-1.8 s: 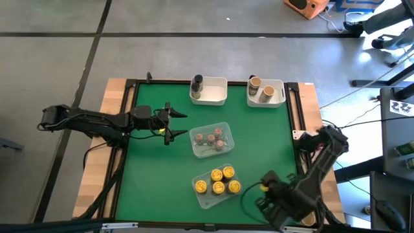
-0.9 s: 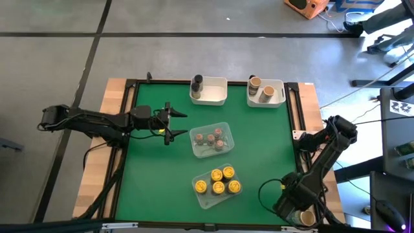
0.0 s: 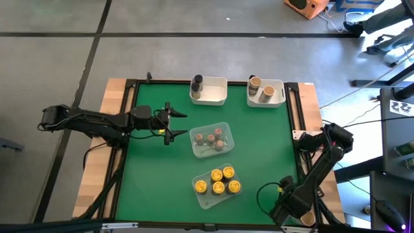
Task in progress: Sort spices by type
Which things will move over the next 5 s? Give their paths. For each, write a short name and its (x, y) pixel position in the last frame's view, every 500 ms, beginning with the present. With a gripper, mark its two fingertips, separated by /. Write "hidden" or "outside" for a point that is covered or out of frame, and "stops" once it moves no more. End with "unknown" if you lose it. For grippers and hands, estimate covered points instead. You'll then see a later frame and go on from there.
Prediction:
robot's right gripper: (296, 205)/(312, 198) (295, 206)/(311, 199) (290, 201)/(305, 194) (292, 204)/(307, 197) (295, 203)/(310, 196) (296, 203)/(311, 197) (291, 207)/(305, 200) (291, 208)/(305, 201) (291, 210)/(303, 204) (291, 209)/(300, 204) (289, 208)/(297, 204)

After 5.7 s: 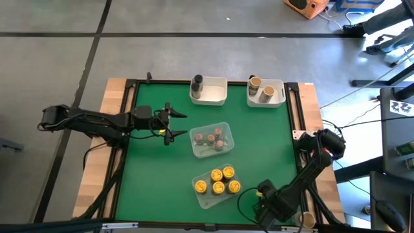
robot's right gripper: (269, 206)/(278, 201) (252, 206)/(260, 201) (231, 207)/(238, 201) (228, 198)/(234, 191) (227, 197)/(234, 190) (228, 195)/(235, 188) (228, 195)/(235, 189) (227, 196)/(234, 190) (226, 198)/(236, 189) (229, 199)/(240, 189) (253, 208)/(265, 198)

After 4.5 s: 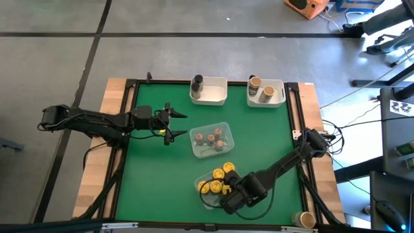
robot's right gripper: (229, 199)/(240, 189) (253, 208)/(265, 198) (293, 225)/(309, 219) (296, 226)/(316, 221) (296, 221)/(315, 217) (295, 224)/(314, 220) (297, 224)/(316, 221) (289, 221)/(307, 216) (285, 216)/(304, 212) (292, 214)/(311, 212) (282, 216)/(300, 212)

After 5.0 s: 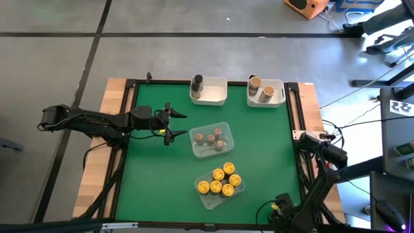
tan-lidded spice jar with white label: hidden hidden (274, 194) (283, 190) hidden (277, 188) hidden hidden hidden hidden hidden
robot's right gripper: (282, 216)/(300, 212) (279, 213)/(296, 209) (282, 210)/(289, 208) (280, 212)/(292, 209) (276, 204)/(294, 199) (272, 191)/(290, 188) (273, 193)/(289, 190) (271, 189)/(284, 187) (266, 164)/(279, 160) (261, 115)/(274, 111) (275, 88)/(287, 85)

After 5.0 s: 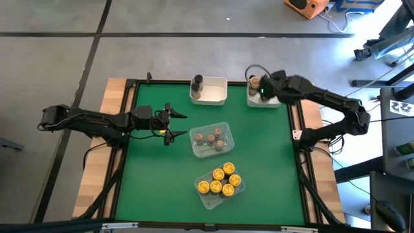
tan-lidded spice jar with white label: hidden (272, 87) (273, 89) (273, 92) (276, 97) (276, 97) hidden hidden (274, 96) hidden hidden
robot's left gripper: (187, 118)/(188, 132) (187, 118)/(187, 132) (187, 119)/(187, 132) (187, 119)/(187, 132) (187, 119)/(187, 132) (187, 119)/(187, 132) (187, 119)/(187, 132) (187, 119)/(187, 132) (187, 119)/(187, 132) (187, 119)/(188, 132) (179, 114)/(180, 121)
robot's right gripper: (275, 88)/(287, 85) (274, 82)/(286, 81) (270, 86)/(281, 86) (267, 84)/(282, 83) (271, 81)/(285, 80) (271, 93)/(283, 90) (278, 100)/(279, 100) (277, 98)/(278, 97) (279, 89)/(280, 88) (266, 91)/(267, 90) (245, 105)/(245, 104)

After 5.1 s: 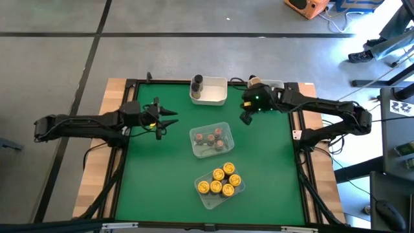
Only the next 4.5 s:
robot's left gripper: (178, 114)/(179, 120) (173, 120)/(173, 120) (172, 125)/(172, 126) (171, 128)/(171, 128) (167, 130)/(167, 130) (164, 127)/(164, 127) stops
robot's right gripper: (241, 107)/(242, 106) (243, 117)/(243, 116) (253, 123)/(253, 122) (253, 127)/(253, 126) (253, 128)/(253, 127) (255, 129)/(255, 128) (259, 129)/(259, 128) stops

